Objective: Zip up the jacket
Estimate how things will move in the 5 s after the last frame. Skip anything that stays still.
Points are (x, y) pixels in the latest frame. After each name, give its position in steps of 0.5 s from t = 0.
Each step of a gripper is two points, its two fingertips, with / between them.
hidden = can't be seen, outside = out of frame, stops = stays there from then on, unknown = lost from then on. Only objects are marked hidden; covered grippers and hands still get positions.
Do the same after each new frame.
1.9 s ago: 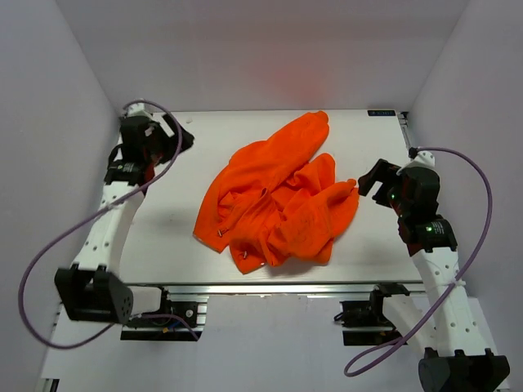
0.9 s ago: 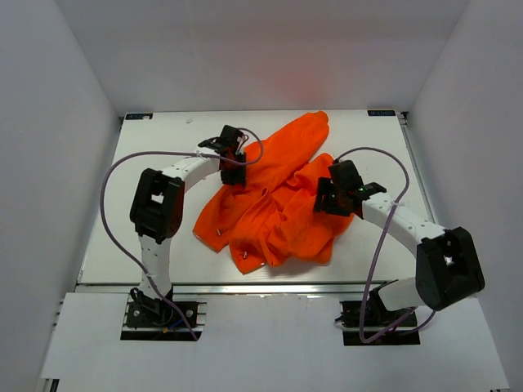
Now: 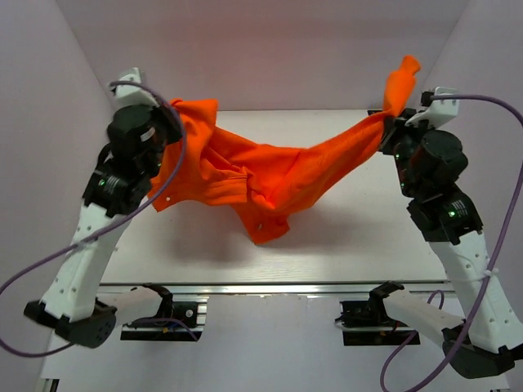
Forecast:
orange jacket: (268, 162) (287, 163) (286, 199) (278, 203) (276, 203) (275, 203) (276, 202) (280, 199) (242, 198) (241, 188) (271, 194)
robot's left gripper: (174, 110)/(174, 110) (128, 100)/(128, 100) (193, 110)/(194, 110) (192, 168)/(217, 157) (192, 227)/(216, 217) (220, 209)/(245, 211) (220, 190)/(238, 191) (223, 168)/(223, 168) (186, 111)/(186, 111) (203, 55)/(203, 55) (234, 118)/(253, 108)
robot's right gripper: (389, 117)/(389, 117) (456, 73)/(456, 73) (383, 78)/(383, 78) (334, 151)/(358, 152) (285, 250)/(305, 237) (287, 275)/(307, 262) (288, 273)/(307, 259) (299, 238)/(299, 238) (295, 167)/(295, 167) (319, 84)/(319, 84) (293, 106)/(306, 109)

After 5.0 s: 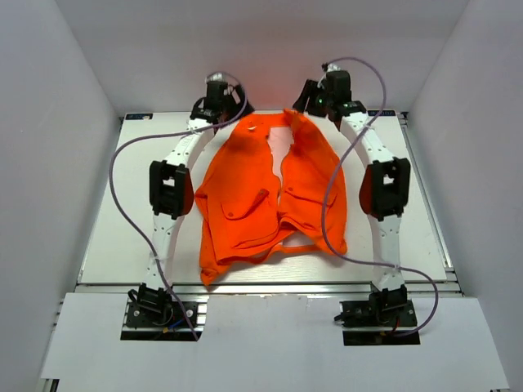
orange jacket: (271, 194) (273, 194) (274, 194) (267, 185) stops
robot's left gripper: (234, 118)/(253, 108) (228, 140)/(249, 132) (231, 230)/(251, 220) (210, 203)/(229, 189) (192, 176)/(212, 163) (191, 205)/(211, 191) (188, 206)/(209, 191) (189, 210)/(209, 196) (190, 215)/(212, 203) stops
robot's right gripper: (293, 106)/(306, 109) (300, 158)/(319, 159) (305, 229)/(323, 236) (329, 199)/(350, 209) (289, 186)/(312, 178) (276, 216)/(289, 207) (283, 195)/(283, 195) (306, 244)/(320, 243) (288, 239)/(309, 229) (297, 252)/(314, 245) (302, 249)/(310, 246)

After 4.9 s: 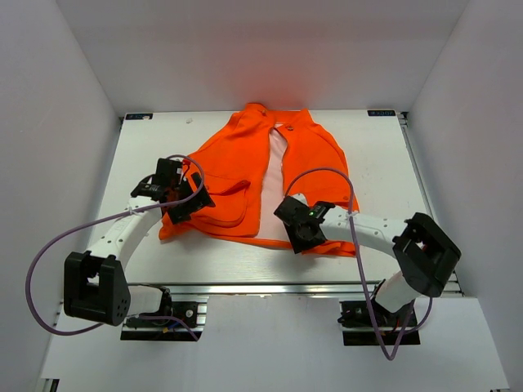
robot's left gripper: (191, 217)/(213, 205) (198, 221)/(222, 211) (231, 226)/(256, 227) (236, 229)/(256, 231) (244, 229)/(250, 230) (245, 225)/(249, 225) (244, 223)/(251, 224) (243, 228)/(256, 230) (247, 231)/(249, 232) (248, 222)/(248, 222) (262, 215)/(262, 215)
robot's right gripper: (300, 249)/(311, 245) (303, 247)/(303, 247) (305, 228)/(305, 228) (307, 233)/(307, 233) (310, 236)/(310, 236) (315, 235)/(315, 235) (317, 236)/(317, 236) (317, 237)/(317, 237) (317, 237)/(317, 237) (318, 237)/(318, 237) (296, 225)/(296, 225)

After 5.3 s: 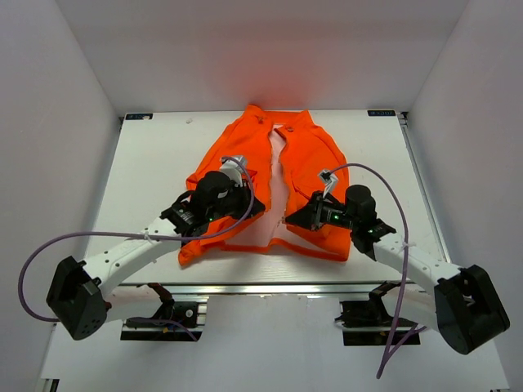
robot's right gripper: (286, 218)/(286, 218) (282, 219)/(282, 219) (280, 214)/(280, 214) (280, 211)/(280, 211) (280, 210)/(280, 210) (279, 214)/(279, 214) (279, 212)/(279, 212) (279, 209)/(279, 209) (280, 210)/(280, 210) stops

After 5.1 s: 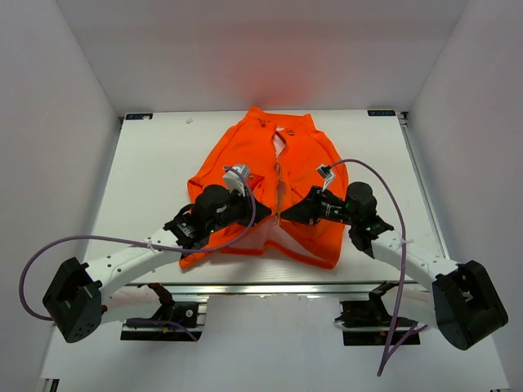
robot's left gripper: (271, 210)/(271, 210) (270, 210)/(270, 210) (271, 210)/(271, 210) (272, 212)/(272, 212) (272, 222)/(272, 222) (274, 228)/(274, 228) stops
robot's right gripper: (280, 214)/(280, 214) (280, 214)/(280, 214) (280, 213)/(280, 213) (279, 209)/(279, 209) (281, 214)/(281, 214) (282, 216)/(282, 216) (288, 217)/(291, 216) (285, 227)/(293, 220) (277, 245)/(289, 234) (273, 246)/(287, 236) (267, 240)/(282, 231)

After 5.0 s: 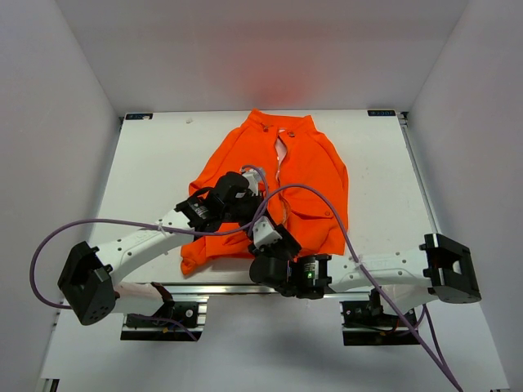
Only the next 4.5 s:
robot's right gripper: (267, 241)/(282, 231) (278, 233)/(279, 233) (278, 234)/(278, 234) (276, 238)/(277, 237) (274, 240)/(278, 235) (276, 242)/(282, 235) (280, 243)/(283, 239) (281, 250)/(288, 241) (283, 243)/(291, 235) (277, 245)/(285, 235)

